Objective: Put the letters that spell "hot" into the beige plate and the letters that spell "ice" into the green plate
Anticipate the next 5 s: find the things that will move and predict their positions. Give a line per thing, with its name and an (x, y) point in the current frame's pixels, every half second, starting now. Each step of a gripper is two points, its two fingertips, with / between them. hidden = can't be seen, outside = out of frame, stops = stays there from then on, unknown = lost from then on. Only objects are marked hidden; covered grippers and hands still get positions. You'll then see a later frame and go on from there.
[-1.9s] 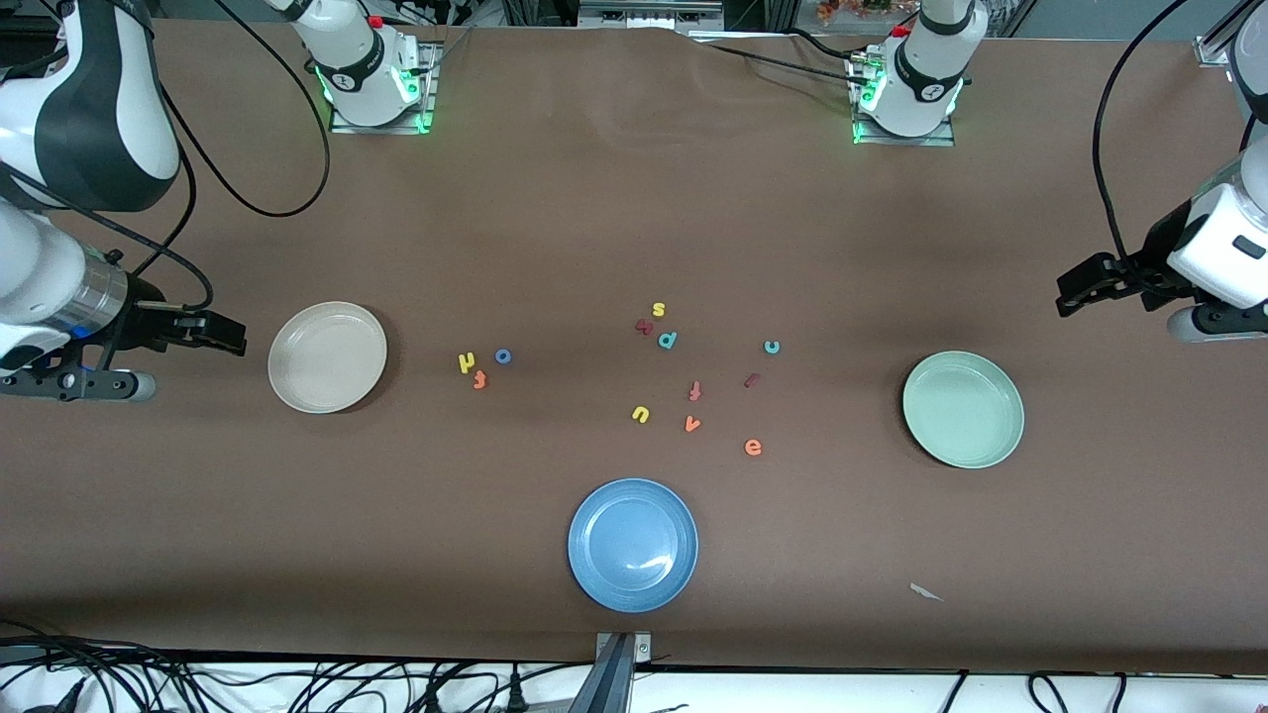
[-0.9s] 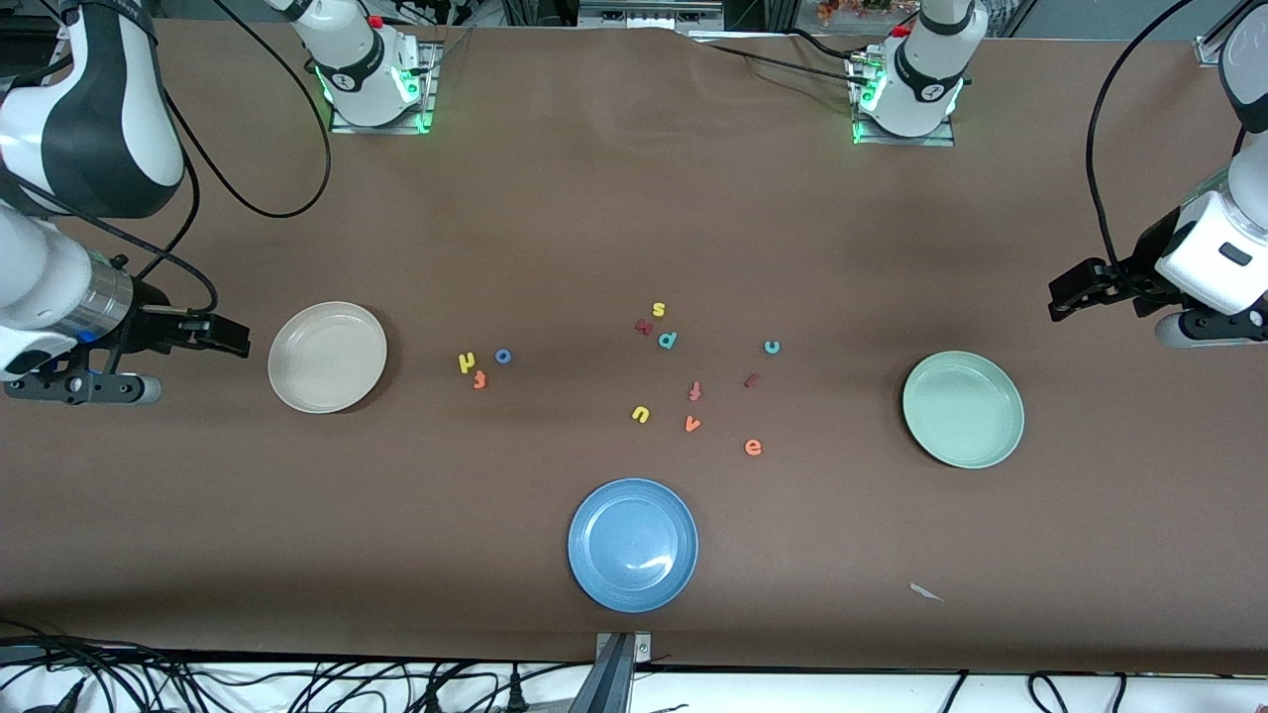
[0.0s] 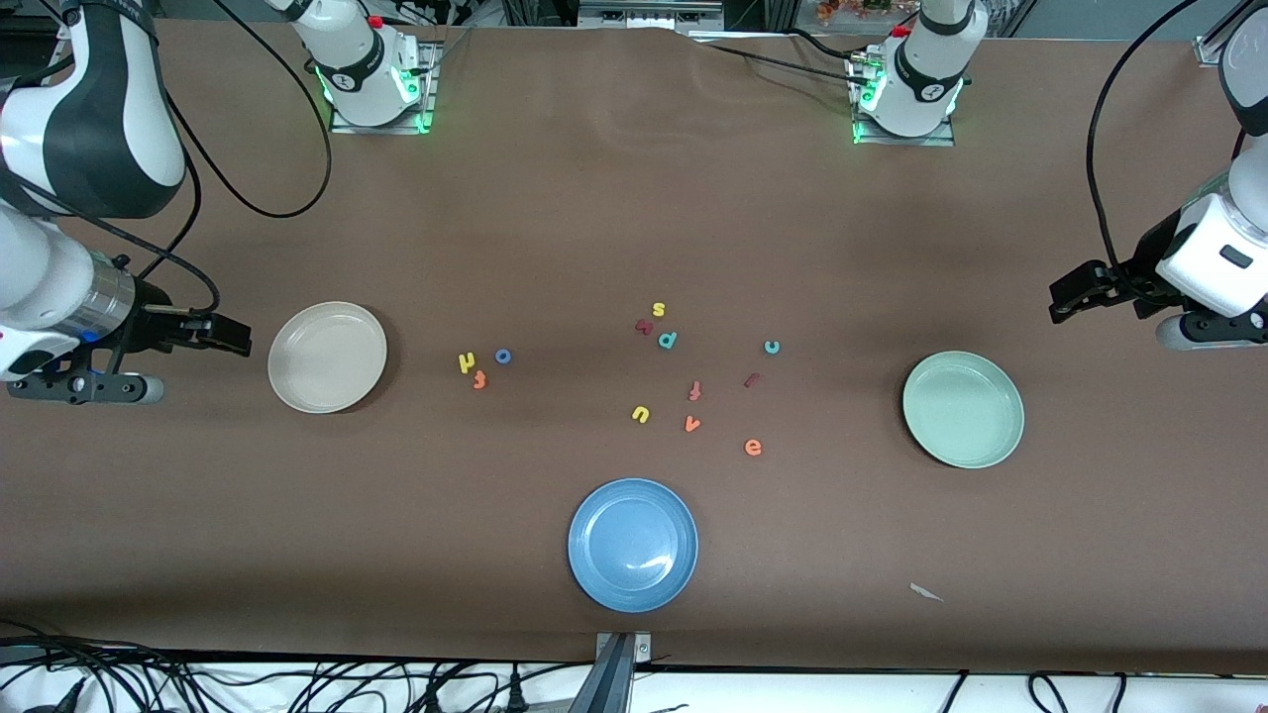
robot's right gripper: (175, 347)/(246, 350) (175, 347)/(246, 350) (176, 347)/(246, 350) (176, 347)/(247, 350) (176, 347)/(247, 350) (176, 347)/(247, 350) (176, 347)/(247, 350) (178, 347)/(248, 350) (178, 347)/(248, 350) (179, 347)/(249, 350) (254, 352)/(324, 348)

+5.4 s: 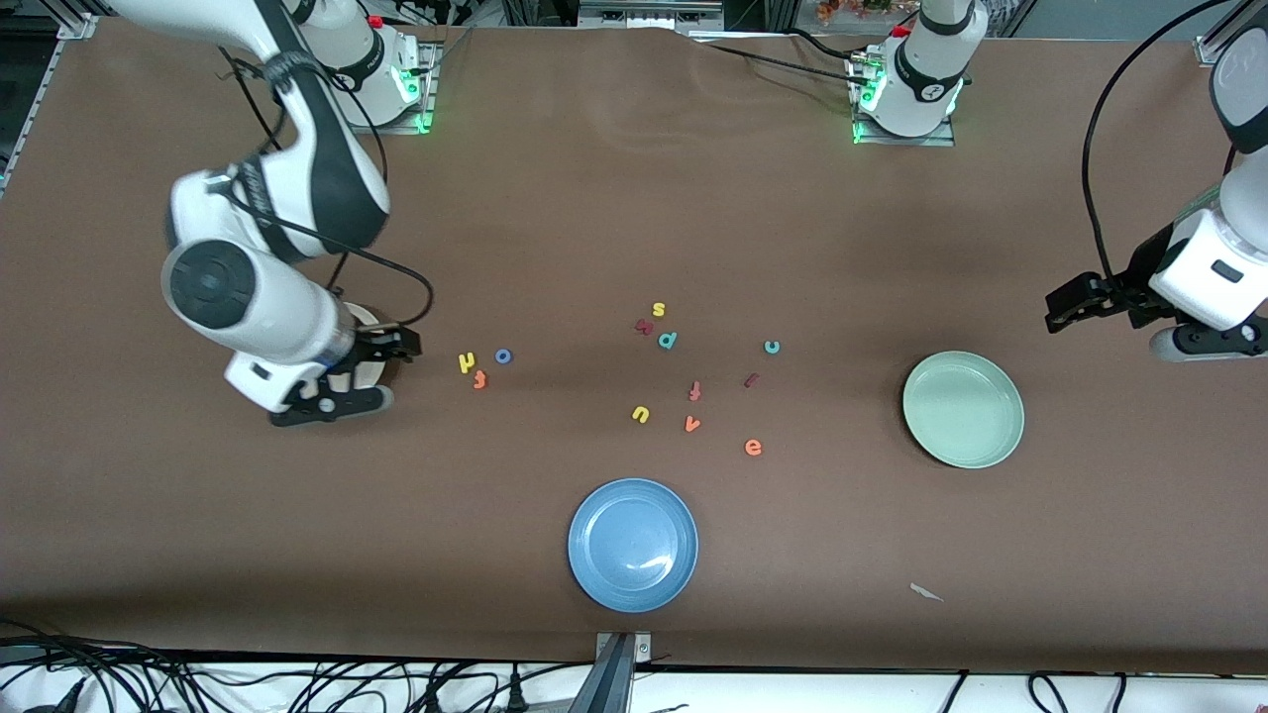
yellow letter h: (466, 362) (466, 362) (466, 362) (466, 362) (466, 362) (466, 362) (466, 362) (464, 363) (426, 368) hidden hidden
robot's left gripper: (1051, 325)/(1127, 320) (969, 341)/(1039, 343) (880, 346)/(941, 354) (794, 337)/(848, 345) (759, 333)/(810, 339) (748, 335)/(796, 340) (745, 340)/(783, 344) (752, 343)/(780, 346) (758, 344)/(777, 347) (760, 345)/(775, 347) (776, 353)/(791, 354)
robot's right gripper: (339, 367)/(403, 356) (395, 378)/(451, 363) (422, 373)/(472, 356) (448, 366)/(481, 354) (456, 368)/(484, 357) (457, 369)/(485, 359) (456, 371)/(483, 361) (461, 370)/(474, 365) (431, 379)/(445, 375) (323, 376)/(338, 374) (287, 366)/(302, 365)

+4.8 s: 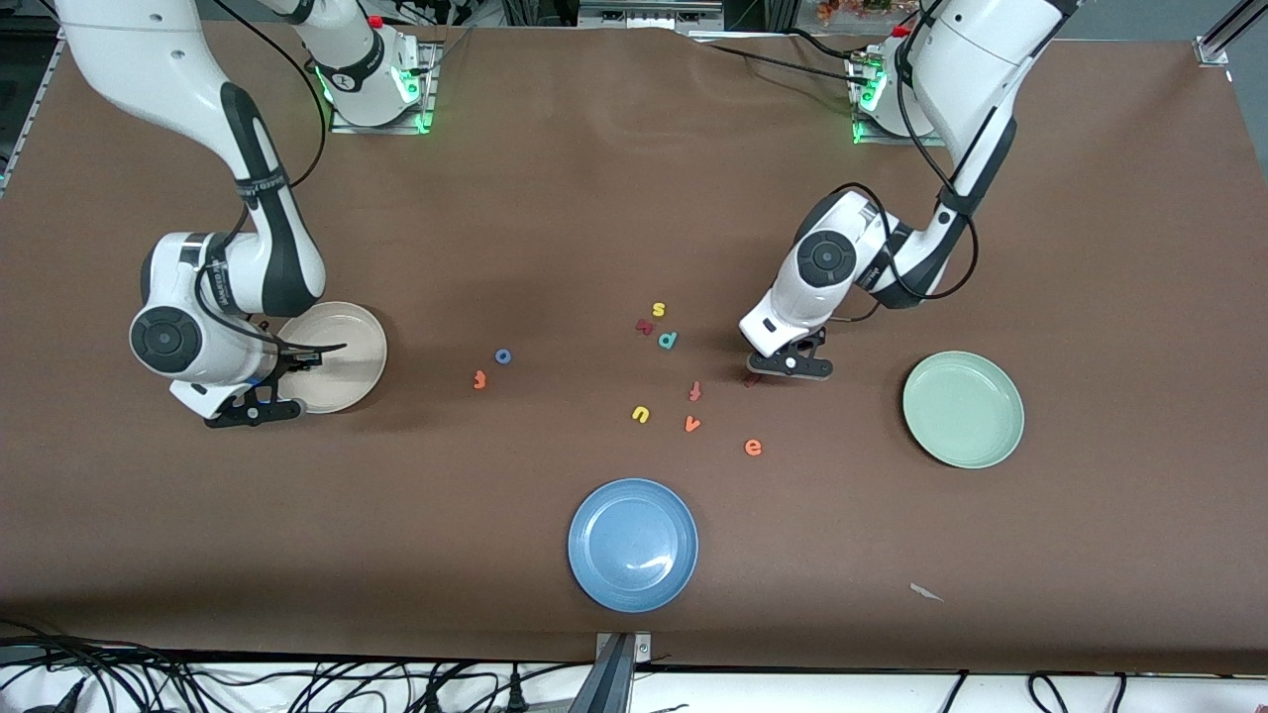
robot's left gripper: (765, 347)/(780, 349) (811, 365)/(827, 367) (908, 397)/(925, 398) (951, 395)/(980, 398) (882, 395)/(939, 405) (802, 374)/(856, 390) (749, 365)/(800, 385) (736, 363)/(785, 383) (729, 367)/(774, 386) (735, 370)/(767, 383) (740, 373)/(763, 381)
robot's right gripper: (290, 368)/(306, 366) (280, 367)/(306, 364) (305, 386)/(361, 378) (391, 384)/(445, 377) (437, 386)/(488, 380) (460, 386)/(500, 381) (466, 387)/(493, 383) (469, 387)/(489, 384) (471, 387)/(482, 385) (434, 388)/(446, 386) (317, 365)/(329, 364)

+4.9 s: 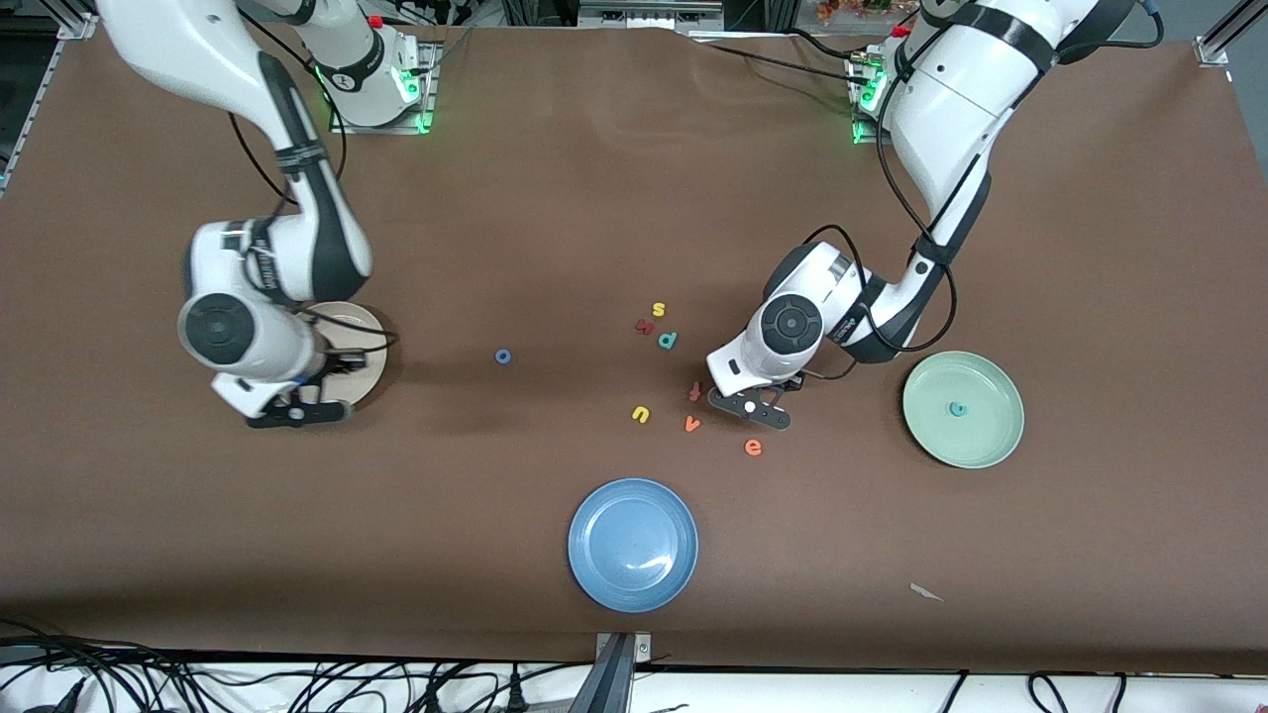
robot's left gripper: (740, 372)/(764, 381) (745, 373)/(761, 379) (748, 374)/(757, 377) (750, 375)/(755, 377) (764, 379)/(770, 380) (838, 387)/(844, 388) (939, 385)/(945, 386) (949, 385)/(980, 392) (895, 394)/(952, 401) (820, 405)/(876, 403) (769, 438)/(822, 425)
robot's right gripper: (334, 371)/(346, 370) (309, 352)/(320, 351) (303, 353)/(334, 352) (355, 363)/(409, 365) (442, 347)/(493, 348) (472, 357)/(519, 354) (485, 357)/(521, 355) (494, 358)/(522, 356) (499, 359)/(516, 358) (500, 360)/(514, 359) (447, 373)/(463, 372)

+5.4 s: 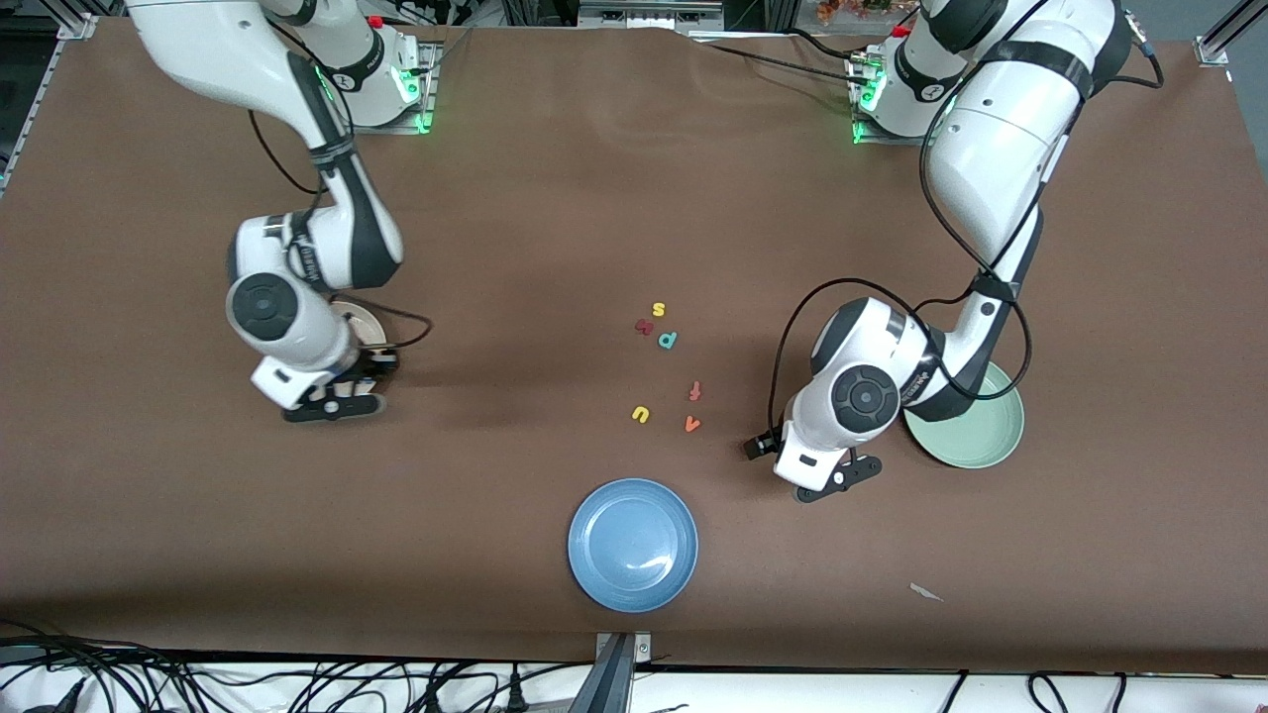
robot's left gripper: (757, 447)/(806, 427) (734, 449)/(778, 424) (735, 454)/(775, 430) (738, 453)/(770, 432) (739, 451)/(765, 434) (743, 449)/(759, 438) (745, 448)/(757, 440) (755, 449)/(768, 441) (800, 428)/(815, 423) (883, 401)/(901, 401) (931, 396)/(948, 399)
robot's right gripper: (361, 379)/(378, 377) (336, 367)/(352, 365) (339, 367)/(365, 364) (310, 383)/(365, 375) (230, 388)/(295, 383) (180, 382)/(253, 376) (196, 381)/(266, 379) (199, 379)/(269, 378) stops

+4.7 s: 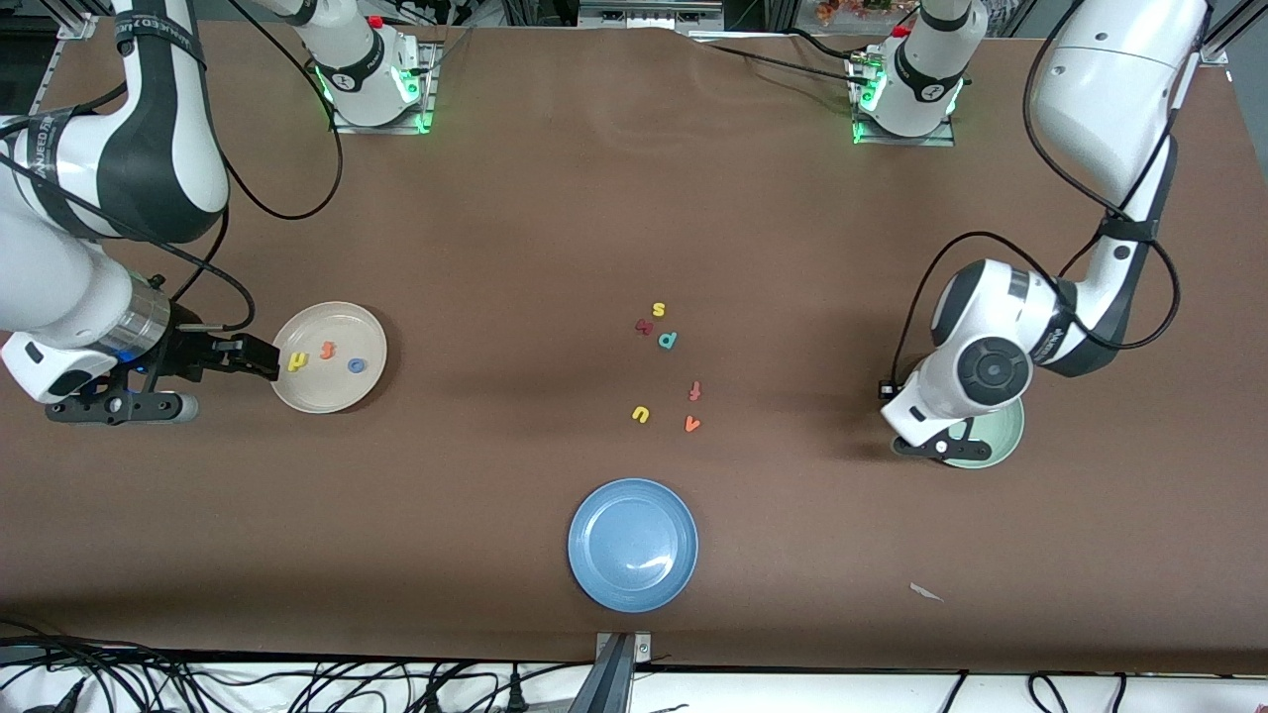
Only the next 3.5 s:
robot's left gripper: (902, 396)/(919, 397) (952, 396)/(970, 400) (974, 395)/(1030, 405) (1021, 374)/(1086, 380) (1043, 357)/(1111, 360) (1066, 303)/(1147, 307) (1070, 291)/(1153, 296) (1060, 290)/(1141, 295)
robot's right gripper: (204, 375)/(273, 374) (207, 374)/(277, 373) (217, 373)/(286, 371) (221, 368)/(289, 371) (219, 351)/(288, 353) (217, 349)/(286, 351) (220, 350)/(289, 351) (195, 342)/(264, 346)

